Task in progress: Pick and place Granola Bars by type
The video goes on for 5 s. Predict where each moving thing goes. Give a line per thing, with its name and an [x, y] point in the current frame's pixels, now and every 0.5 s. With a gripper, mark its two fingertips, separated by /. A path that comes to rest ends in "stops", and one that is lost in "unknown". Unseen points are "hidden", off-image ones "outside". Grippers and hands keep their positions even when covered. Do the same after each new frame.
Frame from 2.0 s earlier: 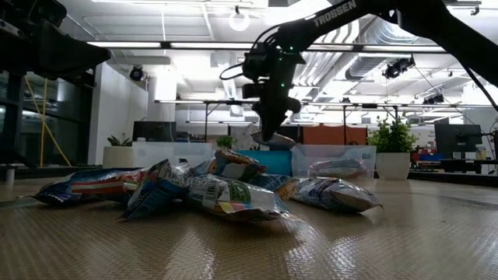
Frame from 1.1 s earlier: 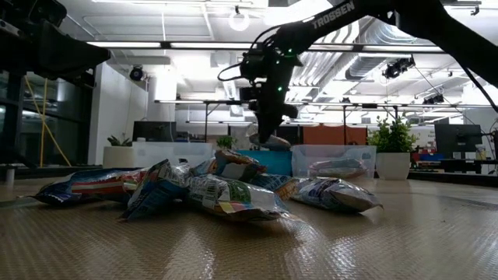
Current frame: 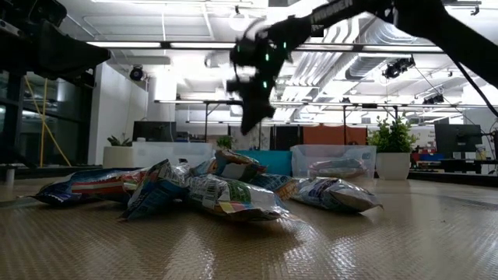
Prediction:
silver, green and orange granola bar: [230, 167] [230, 167] [230, 167] [230, 167] [230, 167] [230, 167] [230, 167] [229, 166] [221, 162] [207, 138] [184, 9]
dark blue granola bar: [158, 189] [158, 189] [158, 189] [158, 189] [158, 189] [158, 189] [158, 189] [158, 189] [156, 187] [146, 187] [154, 189]
robot's right gripper: [243, 135]/[241, 131] [219, 42]/[223, 56] outside/[217, 18] [276, 65]/[289, 101] [198, 95]/[229, 119] [200, 106]/[239, 131] [188, 138]/[231, 162] [195, 158]/[229, 175] [203, 162]/[219, 170] [196, 138]/[206, 145] outside/[185, 9]

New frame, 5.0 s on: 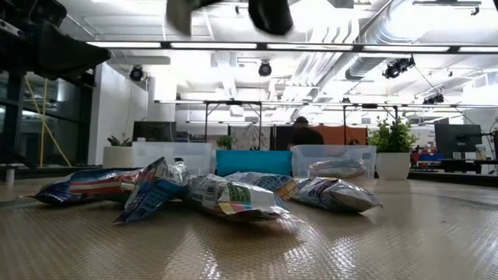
silver, green and orange granola bar: [184, 9] [207, 29] [230, 49] [254, 68] [253, 119] [252, 139] [259, 145] [261, 145] hidden hidden hidden
robot's right gripper: outside/[185, 9] outside [226, 24]/[229, 26] [250, 70]/[252, 70] [254, 121]/[254, 120] [254, 141]/[252, 139] [264, 148]/[263, 146] [263, 147]/[261, 146] [262, 147]/[259, 144] [252, 107]/[250, 105] [245, 3]/[247, 14]

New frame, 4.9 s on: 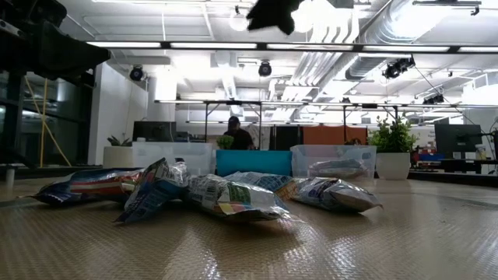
white and purple granola bar: [333, 194] [333, 194] [333, 194] [333, 194] [333, 194] [333, 194] [333, 194] [334, 194] [335, 194] [326, 183] [310, 166]
blue granola bar with red stripes: [90, 187] [90, 187] [90, 187] [90, 187] [90, 187] [90, 187] [90, 187] [90, 187] [90, 187] [86, 187] [79, 187]
robot's right gripper: [245, 22]/[246, 29] outside [250, 17]/[266, 50] [279, 108]/[315, 120] [281, 156]/[326, 164] [287, 187]/[332, 188] [295, 190]/[335, 189] [296, 200]/[331, 198] [301, 200]/[325, 199] [300, 200]/[313, 200] [291, 181]/[297, 182]

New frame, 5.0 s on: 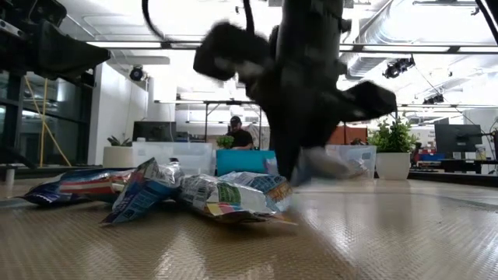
white and purple granola bar: [310, 166] [192, 51] [161, 2] [170, 12] [191, 15] [204, 18] [189, 35] [184, 90] [183, 105] [186, 107] [192, 109]
robot's right gripper: [291, 181]/[297, 182] [185, 65]/[190, 70] outside [171, 8]/[172, 11] [195, 9]/[196, 11] [202, 9]/[203, 11] [184, 28]/[185, 29] [179, 91]/[180, 91] [179, 102]/[179, 103] [179, 103]/[181, 105] [186, 104]/[188, 106]

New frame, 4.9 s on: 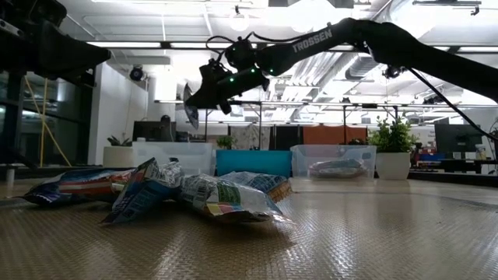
white and purple granola bar: [191, 107] [196, 120] [198, 124] [196, 132] [187, 168] stops
robot's right gripper: [185, 102]/[187, 104] [193, 118]/[194, 120] [195, 120]/[196, 122] [195, 122]/[197, 125] [195, 116]/[198, 119] [199, 37]/[202, 43] outside outside [249, 134]/[269, 146] [224, 152]/[253, 171] [217, 151]/[253, 171]

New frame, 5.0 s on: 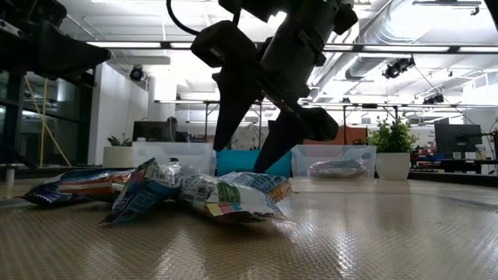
light blue and orange granola bar: [254, 186] [254, 186] [254, 186] [254, 186] [252, 185] [252, 184] [240, 176] [211, 157] [192, 175] [187, 179] [187, 179]
robot's right gripper: [217, 151]/[253, 171] [207, 158]/[244, 179] [203, 170]/[240, 189] [206, 171]/[231, 185] [213, 175]/[227, 182] [218, 189]/[222, 191] [202, 184]/[202, 184] [178, 126]/[178, 126] [174, 73]/[174, 73] [189, 73]/[189, 73] [179, 130]/[195, 142]

